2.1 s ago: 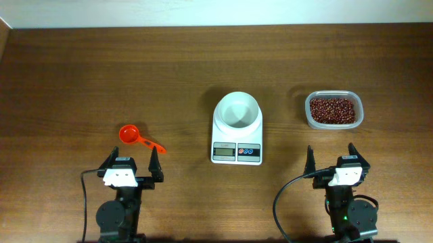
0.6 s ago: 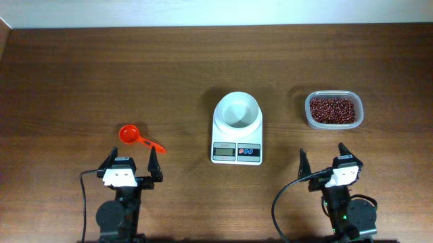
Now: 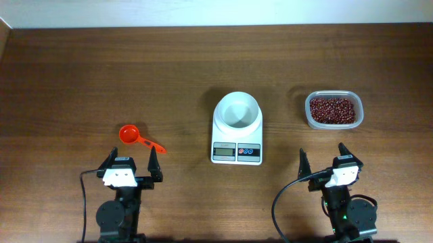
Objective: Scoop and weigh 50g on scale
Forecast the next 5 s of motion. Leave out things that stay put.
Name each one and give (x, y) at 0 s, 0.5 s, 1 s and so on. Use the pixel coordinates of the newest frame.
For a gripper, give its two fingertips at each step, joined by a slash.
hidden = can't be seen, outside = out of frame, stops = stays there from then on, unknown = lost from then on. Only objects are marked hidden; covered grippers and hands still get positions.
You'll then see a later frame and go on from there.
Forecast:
robot's left gripper: (117, 148)/(153, 147) (117, 148)/(153, 147) (116, 152)/(152, 150) (107, 147)/(146, 146) (108, 146)/(147, 144) (103, 147)/(142, 143) (103, 147)/(142, 143) (102, 148)/(141, 143) (103, 150)/(142, 146) (104, 152)/(143, 147) (95, 149)/(136, 143)

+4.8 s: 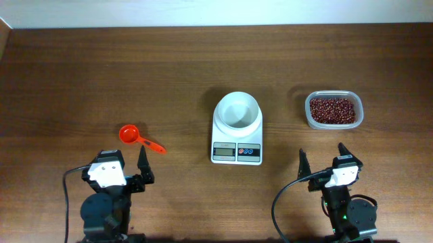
orange measuring scoop: (139, 138) (139, 138) (139, 138) (139, 138) (139, 138) (139, 138) (141, 140) (142, 140) (138, 145) (134, 153) (149, 157)
robot's left gripper: (104, 151)/(142, 147) (81, 139)/(124, 129) (73, 126)/(115, 110) (94, 141)/(127, 121) (106, 150)/(119, 131) (121, 143)/(129, 130) (127, 145)/(132, 135) (131, 137)/(131, 137) (129, 151)/(129, 150) (121, 157)/(121, 157) (139, 162)/(139, 162)
robot's right gripper: (302, 149)/(338, 144) (302, 149)/(338, 144) (302, 149)/(337, 144) (302, 149)/(338, 144) (302, 149)/(337, 144) (302, 149)/(338, 144) (302, 149)/(337, 144) (302, 149)/(337, 144) (302, 149)/(337, 144) (288, 155)/(304, 152) (277, 169)/(281, 164)

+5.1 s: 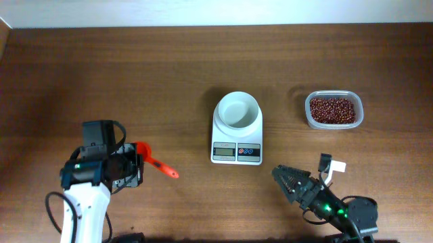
orange measuring scoop: (152, 158) (159, 157) (176, 159) (190, 164) (191, 163) (192, 164) (194, 168) (195, 172) (197, 175) (219, 174) (242, 172)
robot's left gripper: (142, 163)/(142, 163) (152, 162)/(152, 162) (170, 166)/(170, 165) (184, 170)/(184, 170) (187, 171)/(187, 171) (187, 172)/(187, 171) (186, 171)/(186, 171) (188, 183)/(186, 161) (174, 181)/(181, 154) (156, 172)/(174, 147) (190, 150)/(190, 150)
robot's right gripper: (274, 170)/(278, 167) (242, 152)/(250, 154) (193, 170)/(203, 171) (196, 162)/(203, 163) (193, 167)/(198, 167) (194, 167)/(197, 167) (195, 167)/(196, 167) (195, 168)/(195, 168) (200, 177)/(200, 177) (232, 177)/(232, 177) (269, 169)/(269, 169)

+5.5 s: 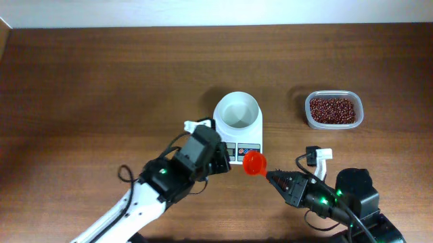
orange measuring scoop: (265, 170) (266, 169) (277, 160) (286, 155) (286, 155) (286, 154) (288, 153) (288, 147) (283, 136) (288, 125) (294, 122)
robot's left gripper: (226, 153)/(226, 153) (237, 147)/(237, 147) (239, 150)/(239, 150) (243, 151)/(243, 151) (244, 149)/(244, 149) (245, 150)/(245, 150) (238, 156)/(238, 156) (202, 124)/(234, 142) (175, 115)/(205, 124) (198, 131)/(198, 131) (233, 161)/(233, 161)
robot's right gripper: (268, 174)/(268, 174) (270, 172)/(270, 172) (280, 163)/(280, 163) (287, 157)/(287, 157) (288, 157)/(288, 157) (288, 157)/(288, 157) (289, 156)/(289, 156) (294, 153)/(295, 153) (283, 137)/(283, 137) (292, 123)/(292, 123) (294, 123)/(294, 124)

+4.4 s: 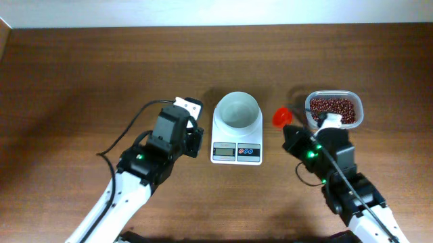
orange measuring scoop: (287, 126) (294, 122) (291, 122) (289, 123) (289, 123) (289, 123) (289, 123) (289, 123) (289, 123) (282, 127) (282, 128)
robot's left gripper: (193, 126)/(193, 126) (230, 159)/(230, 159) (241, 154)/(241, 154) (245, 149)/(245, 149) (244, 151)/(244, 151) (245, 148)/(245, 148) (242, 154)/(242, 154) (226, 143)/(247, 164) (204, 155)/(223, 185) (185, 140)/(207, 169) (188, 140)/(207, 169)
robot's right gripper: (287, 127)/(287, 127) (294, 123)/(294, 123) (291, 125)/(291, 125) (290, 125)/(290, 125) (290, 125)/(290, 125) (290, 125)/(290, 125) (290, 125)/(290, 125) (290, 125)/(290, 125) (290, 125)/(290, 125) (284, 128)/(284, 128) (283, 133)/(284, 133)

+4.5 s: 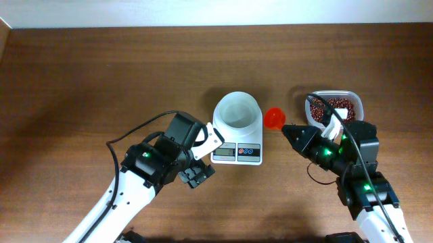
orange measuring scoop: (282, 127) (282, 128) (282, 129) (281, 130) (281, 130) (281, 136) (287, 136) (314, 132) hidden hidden hidden
robot's left gripper: (185, 140)/(207, 169) (188, 140)/(207, 169) (188, 139)/(207, 169) (176, 126)/(195, 159) stops
robot's right gripper: (284, 128)/(284, 128) (283, 133)/(284, 133) (283, 133)/(284, 133) (284, 133)/(284, 133) (284, 133)/(284, 133) (283, 138)/(284, 138) (284, 139)/(284, 139) (310, 133)/(310, 133) (343, 124)/(343, 124) (342, 114)/(342, 114) (335, 113)/(335, 113)

